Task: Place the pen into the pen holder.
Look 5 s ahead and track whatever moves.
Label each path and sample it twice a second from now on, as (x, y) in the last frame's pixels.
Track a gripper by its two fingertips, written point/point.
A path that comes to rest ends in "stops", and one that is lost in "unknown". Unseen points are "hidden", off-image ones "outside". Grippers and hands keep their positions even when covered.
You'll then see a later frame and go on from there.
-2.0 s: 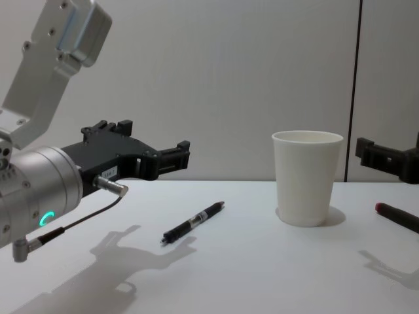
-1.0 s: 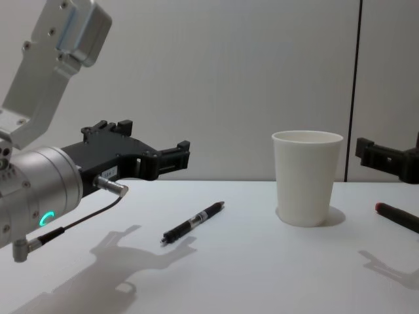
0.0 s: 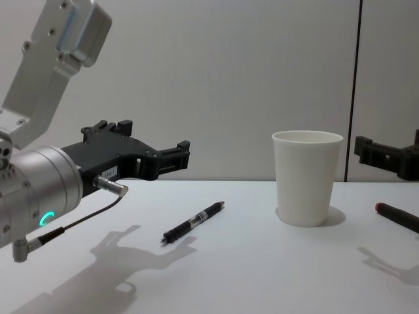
right gripper: (361, 145)/(418, 137) (374, 143)/(418, 138) (392, 146)/(418, 144) (391, 159)/(418, 159) (383, 175)/(418, 176) (380, 191)/(418, 191) (376, 203)/(418, 203) (373, 215)/(418, 215) (379, 217)/(416, 217) (392, 217)/(403, 215) (392, 217)/(403, 215)

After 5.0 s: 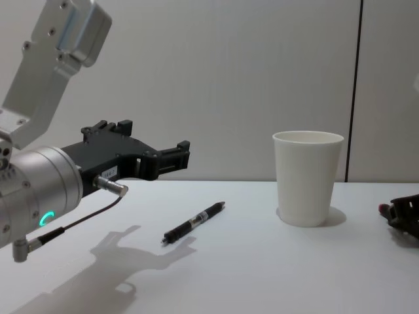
black marker with red ends: (411, 226) (410, 224) (399, 185) (400, 141) (402, 99) (388, 79) (353, 48) (320, 35) (302, 43) (299, 61) (298, 80)
right gripper: (392, 217)/(403, 215) (390, 215)/(402, 213) (377, 171)/(389, 169) (378, 120)/(391, 118) (384, 74)/(397, 72) (370, 53)/(383, 51) (336, 23)/(351, 20) (300, 9)/(316, 5) (280, 15)/(295, 11) (278, 36)/(293, 31) (278, 56)/(292, 51)

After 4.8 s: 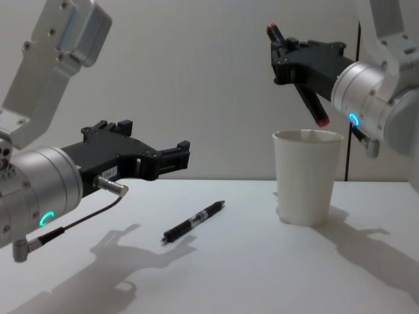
black marker with red ends: (297, 75) (299, 87) (302, 100) (305, 111) (308, 138) (309, 158) (309, 160) stops
white paper cup: (306, 177) (306, 177) (306, 177) (308, 178) (316, 178) (319, 177) stops
right gripper: (277, 50)/(291, 46) (279, 63)/(293, 59) (281, 76)/(296, 72) (285, 86)/(299, 82) (282, 94)/(306, 87) (273, 97)/(317, 85) (283, 61)/(337, 52) (314, 32)/(370, 27) (354, 63)/(405, 60) (382, 113)/(418, 110) (390, 127)/(418, 123)

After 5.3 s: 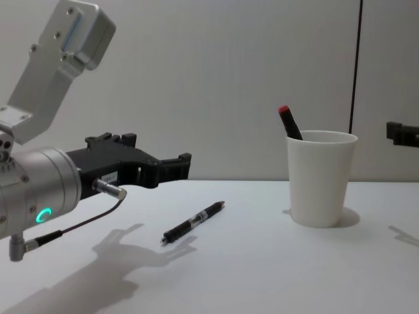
left gripper: (186, 160)/(131, 140) (180, 177)/(129, 161) (188, 189)/(140, 175) (199, 198)/(153, 185) (204, 207)/(159, 193) (207, 213)/(163, 200) (212, 218)/(168, 204) (216, 220)/(171, 207) (216, 223)/(172, 209) (216, 225)/(173, 210) (215, 225)/(175, 211)

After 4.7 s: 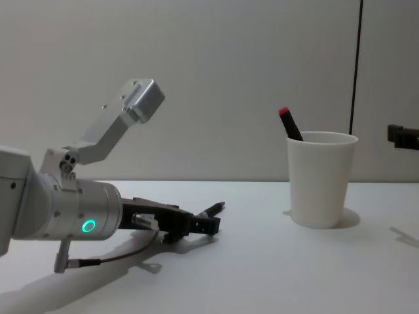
black ballpoint pen: (192, 222) (192, 222) (192, 222) (192, 222) (192, 222) (192, 222) (192, 222) (191, 222) (192, 222) (190, 221) (187, 214)
left gripper: (215, 225)/(174, 211) (214, 224)/(176, 211) (212, 224)/(178, 212) (210, 224)/(180, 213) (208, 223)/(183, 214) (205, 223)/(184, 214) (202, 222)/(186, 215) (200, 221)/(188, 216) (198, 220)/(188, 216) (195, 220)/(186, 216) (193, 212)/(183, 208)

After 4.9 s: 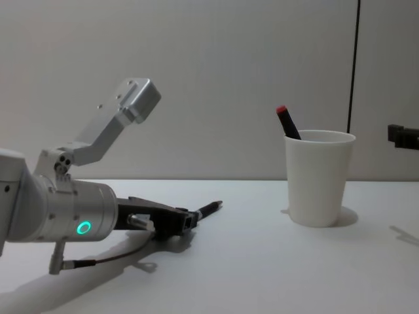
black ballpoint pen: (187, 220) (185, 187) (182, 153) (202, 88) (225, 34) (241, 12) (242, 14) (237, 22) (233, 29) (230, 34) (228, 37)
left gripper: (193, 219)/(184, 215) (190, 185)/(181, 181) (188, 151)/(177, 147) (207, 87)/(195, 83) (231, 31)/(218, 26) (250, 4)/(237, 0) (252, 6)/(238, 2) (246, 14)/(233, 10) (242, 21)/(229, 17) (239, 27)/(226, 23) (237, 31)/(223, 27)
right gripper: (393, 133)/(418, 129) (393, 133)/(418, 129) (393, 133)/(418, 129) (386, 122)/(418, 122) (378, 96)/(418, 102) (373, 46)/(417, 64) (372, 0)/(405, 30) (366, 0)/(386, 34) (346, 0)/(357, 40) (316, 0)/(324, 47) (298, 0)/(303, 48)

